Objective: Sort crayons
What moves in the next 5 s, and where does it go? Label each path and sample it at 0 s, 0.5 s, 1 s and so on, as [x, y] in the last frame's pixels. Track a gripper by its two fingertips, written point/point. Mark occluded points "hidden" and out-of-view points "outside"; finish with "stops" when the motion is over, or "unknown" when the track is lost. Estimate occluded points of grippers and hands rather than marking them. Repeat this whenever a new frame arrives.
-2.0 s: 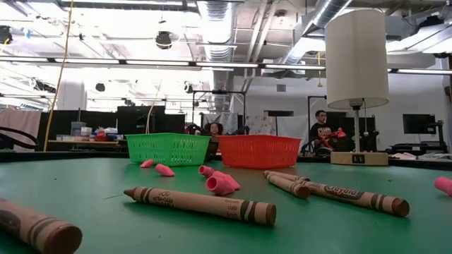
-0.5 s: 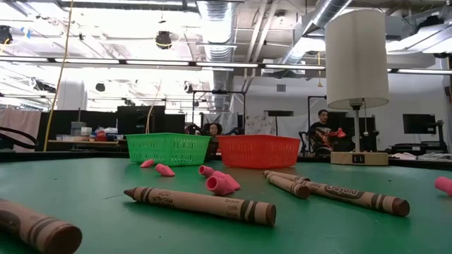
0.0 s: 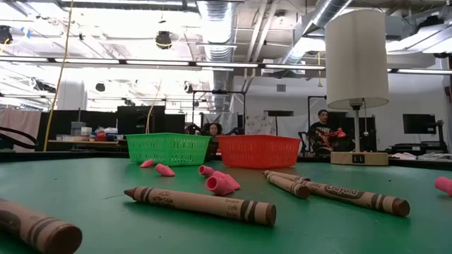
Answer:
brown crayon: hidden hidden [258, 69] [266, 127] [267, 137] hidden hidden hidden hidden hidden hidden
robot's left gripper: outside outside [174, 7]/outside [166, 16]/[175, 4] [165, 18]/[174, 6] [163, 19]/[173, 6] [148, 16]/outside [139, 12]/outside outside outside outside
robot's right gripper: outside outside [248, 82]/[248, 82] [262, 132]/[262, 132] [266, 145]/[264, 144] [258, 120]/[253, 116] outside/[310, 3] [349, 5]/[357, 17] [283, 73]/[298, 83] [261, 139]/[280, 143] [270, 167]/[288, 168]

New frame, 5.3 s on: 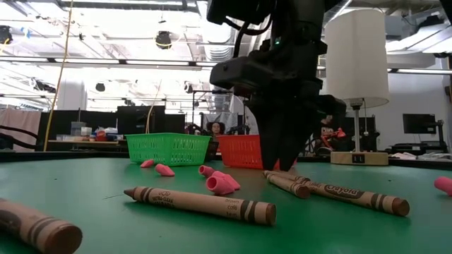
brown crayon: [287, 178] [287, 178] [287, 178] [297, 179] [275, 115] [261, 94] [263, 102] [273, 123] hidden hidden hidden
robot's right gripper: [272, 168]/[285, 168] [267, 166]/[278, 167] [269, 187]/[280, 186] [279, 188]/[279, 188] [256, 121]/[256, 121] [238, 76]/[238, 76] [264, 101]/[264, 101] [263, 127]/[263, 127] [259, 143]/[259, 143] [257, 153]/[254, 152] [256, 125]/[253, 124]

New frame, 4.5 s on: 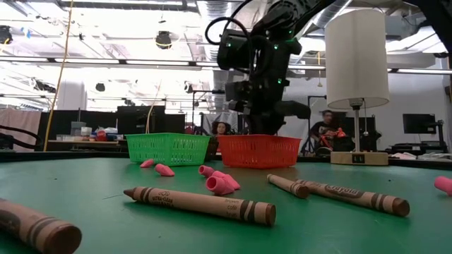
brown crayon: [352, 196] [352, 196] [352, 196] [352, 196] [354, 196] [357, 195] [360, 194] [347, 146] [311, 86] [285, 75] [280, 99]
brown crayon: [288, 186] [288, 186] [288, 186] [288, 186] [288, 186] [288, 186] [288, 186] [261, 187] [247, 187] stops
robot's left gripper: outside outside outside outside outside outside outside outside outside outside [50, 9]/outside
robot's right gripper: [257, 153]/[254, 152] [256, 125]/[253, 124] [252, 78]/[256, 82] [313, 14]/[320, 26] [322, 103]/[340, 112] [339, 194]/[357, 186] [346, 210]/[355, 205] [349, 166]/[349, 166] [305, 75]/[305, 75] [288, 74]/[288, 74] [275, 98]/[275, 98]

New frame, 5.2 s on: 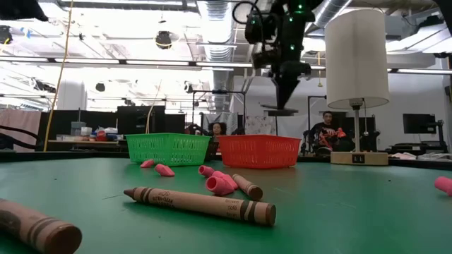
robot's left gripper: [44, 18]/outside [56, 15]/outside [53, 37]/[51, 15] [55, 33]/[53, 10] [55, 34]/[52, 11] [55, 35]/[52, 12] [57, 36]/[54, 15] [53, 35]/[48, 12] [55, 29]/[48, 5] [55, 29]/[48, 6] [49, 28]/[40, 3]
robot's right gripper: [279, 108]/[279, 108] [286, 118]/[286, 118] [271, 115]/[271, 115] [265, 144]/[265, 144] [264, 152]/[263, 152] [264, 143]/[259, 142] [259, 83]/[258, 86] [313, 17]/[314, 28] outside [301, 20]/[314, 37] [240, 146]/[257, 154]

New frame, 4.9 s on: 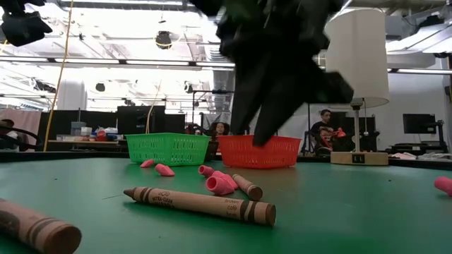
brown crayon: [247, 187] [247, 187] [249, 185] [272, 186] [291, 176] [272, 124] [271, 111] [269, 97] [268, 97] [268, 116] [267, 135]
robot's left gripper: [50, 29]/[41, 4] [47, 28]/[38, 3] [47, 28]/[37, 3] [48, 29]/[37, 4] [49, 29]/[38, 5] [49, 29]/[38, 5] [53, 30]/[44, 7] [55, 39]/[49, 18] [58, 39]/[54, 19] [61, 41]/[58, 22] [64, 41]/[61, 23]
robot's right gripper: [241, 129]/[257, 138] [234, 157]/[250, 163] [235, 173]/[251, 178] [254, 184]/[271, 188] [288, 197]/[289, 198] [247, 128]/[247, 128] [250, 81]/[250, 81] [259, 88]/[259, 88] [258, 92]/[258, 92] [257, 112]/[257, 112] [258, 137]/[258, 137]

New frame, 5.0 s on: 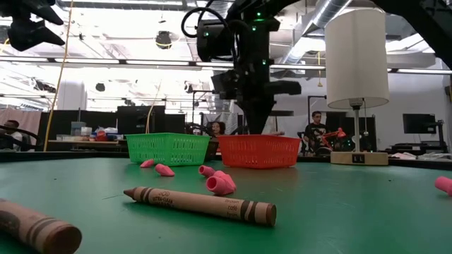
brown crayon: [201, 205] [201, 205] [201, 205] [201, 205] [201, 205] [201, 205] [201, 205] [201, 205] [202, 203] [203, 175] [201, 73]
robot's left gripper: [64, 41]/[61, 23] [63, 42]/[61, 24] [63, 42]/[61, 24] [63, 42]/[61, 24] [53, 42]/[47, 22] [50, 41]/[42, 20] [46, 41]/[40, 19] [39, 41]/[32, 18] [39, 44]/[32, 22] stops
robot's right gripper: [258, 137]/[258, 137] [258, 142]/[256, 141] [274, 140]/[267, 139] [223, 60]/[224, 68] outside outside [176, 96]/[197, 111] [163, 144]/[196, 153] [179, 215]/[207, 207] [197, 201]/[198, 201] [201, 59]/[201, 59]

